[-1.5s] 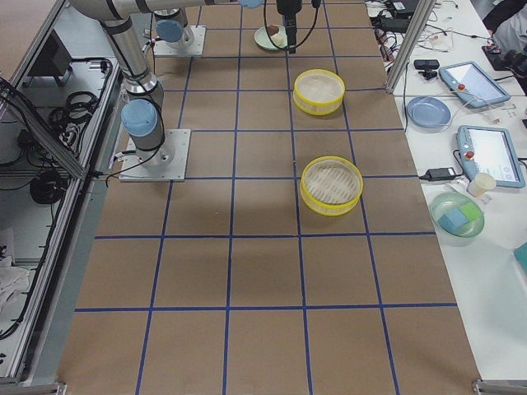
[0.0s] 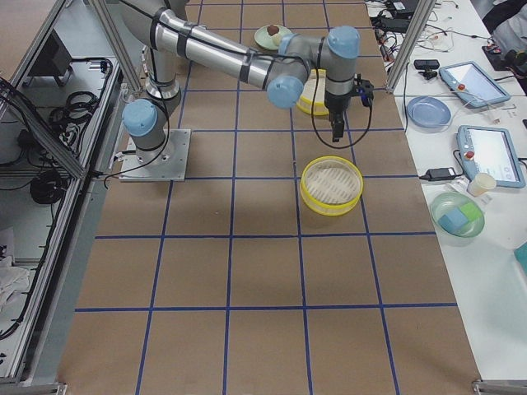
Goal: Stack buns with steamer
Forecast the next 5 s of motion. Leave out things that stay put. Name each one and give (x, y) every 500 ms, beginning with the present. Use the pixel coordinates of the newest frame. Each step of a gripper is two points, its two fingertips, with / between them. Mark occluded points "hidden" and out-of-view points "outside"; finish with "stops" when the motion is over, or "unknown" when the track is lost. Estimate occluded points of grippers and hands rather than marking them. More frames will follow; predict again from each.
yellow steamer tier: (331, 185) (331, 185) (331, 185) (331, 185) (329, 186) (330, 179) (332, 170) (334, 164) (334, 159) (334, 151) (334, 142)
white bun: (278, 39) (278, 39) (278, 39) (278, 39) (278, 39) (288, 35) (301, 30) (311, 39) (318, 60) hidden hidden
robot's left gripper: outside (283, 5)/(284, 14) (284, 22)/(281, 30) (283, 32)/(280, 39) (280, 38)/(277, 43) (282, 38)/(281, 39) (299, 27)/(300, 28) (316, 36)/(317, 36) (321, 57)/(321, 57) (317, 73)/(318, 73) (314, 69)/(322, 71)
robot's right gripper: (332, 122)/(336, 141) (346, 172)/(350, 192) (341, 191)/(347, 211) (338, 203)/(343, 213) (338, 209)/(339, 211) (341, 204)/(341, 206) (340, 193)/(341, 195) (339, 185)/(340, 187) (340, 181)/(340, 183) (340, 179)/(340, 181) (338, 173)/(339, 175)

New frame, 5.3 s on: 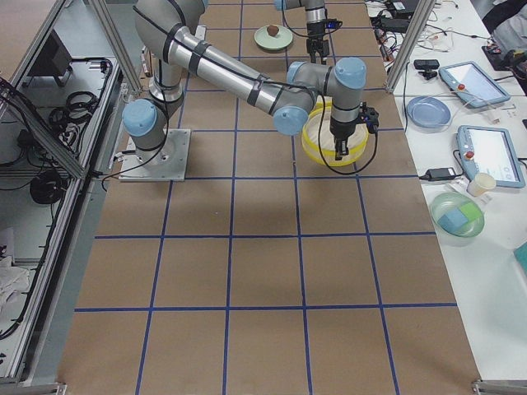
yellow steamer tier: (334, 137) (333, 125) (330, 102) (326, 77) (325, 77) (323, 78) stops
brown bun: (273, 30) (273, 30) hidden hidden hidden hidden hidden hidden hidden (296, 10) hidden
robot's left gripper: (314, 65)/(324, 67) (317, 58)/(326, 61) (312, 31)/(320, 35) (293, 15)/(294, 22) (276, 23)/(273, 29) (273, 27)/(270, 32) (273, 30)/(270, 34) (277, 27)/(277, 29) (291, 16)/(291, 17) (296, 12)/(296, 13) (298, 9)/(298, 10)
robot's right gripper: (338, 159)/(339, 160) (335, 145)/(336, 146) (329, 114)/(329, 115) (321, 90)/(321, 91) (320, 93)/(320, 94) (317, 94)/(317, 95) (313, 97)/(313, 98) (314, 96)/(313, 97) (314, 96)/(313, 97) (314, 95)/(313, 97) (317, 88)/(314, 97)

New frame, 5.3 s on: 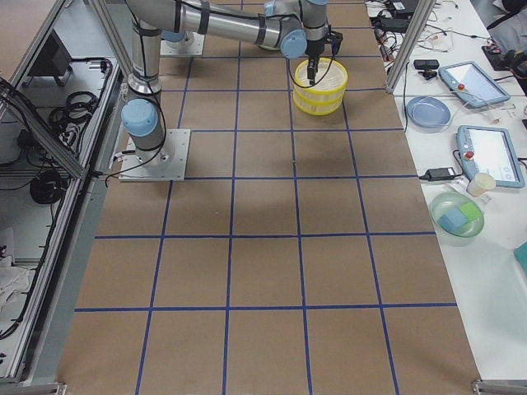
brown bun: hidden hidden (317, 38) (316, 50) (314, 62) (313, 72) stops
robot's left gripper: (304, 12)/(304, 13) (315, 24)/(316, 25) (319, 42)/(321, 43) (319, 59)/(320, 59) (314, 58)/(323, 61) (317, 46)/(328, 49) (314, 13)/(323, 18) outside outside outside outside
robot's right gripper: (315, 73)/(312, 84) (293, 44)/(291, 60) (277, 38)/(277, 53) (277, 39)/(279, 55) (277, 39)/(280, 54) (277, 39)/(280, 55) (277, 40)/(280, 55) (281, 40)/(284, 55) (283, 39)/(286, 54) (284, 40)/(288, 56) (287, 39)/(291, 54)

